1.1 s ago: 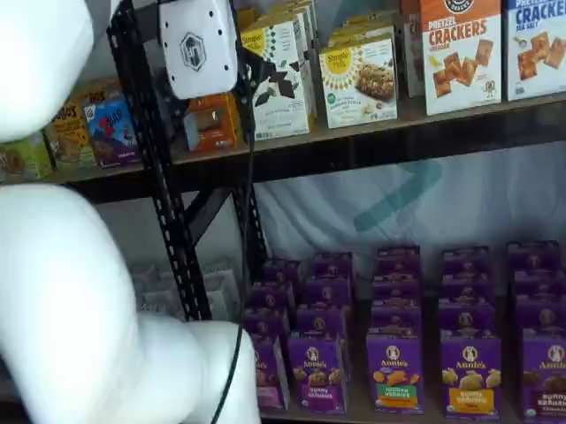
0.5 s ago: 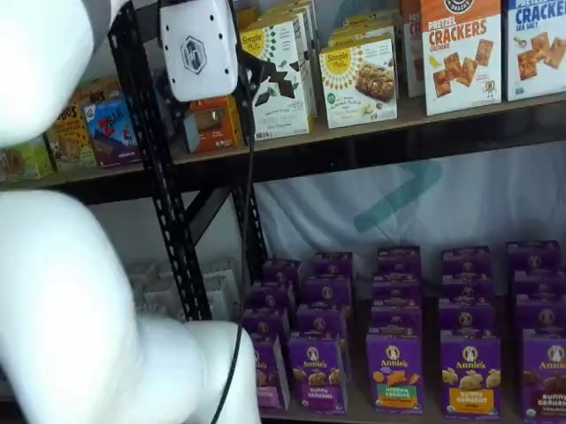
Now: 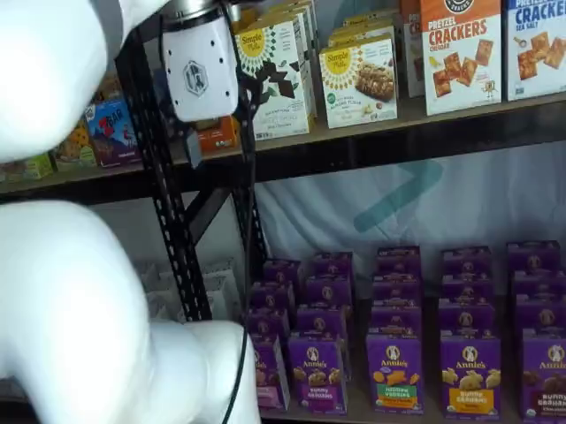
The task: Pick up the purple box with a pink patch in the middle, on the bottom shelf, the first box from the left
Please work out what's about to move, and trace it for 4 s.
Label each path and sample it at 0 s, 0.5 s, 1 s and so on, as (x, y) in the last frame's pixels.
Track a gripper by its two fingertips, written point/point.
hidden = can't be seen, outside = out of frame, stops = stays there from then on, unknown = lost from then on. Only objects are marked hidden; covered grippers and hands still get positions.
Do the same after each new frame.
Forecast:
gripper: (197, 159)/(246, 154) (200, 199)/(246, 197) (215, 245)/(259, 244) (224, 281)/(266, 282) (228, 306)/(268, 307) (224, 319)/(261, 321) (219, 335)/(254, 338) (218, 347)/(251, 349) (228, 347)/(259, 348)

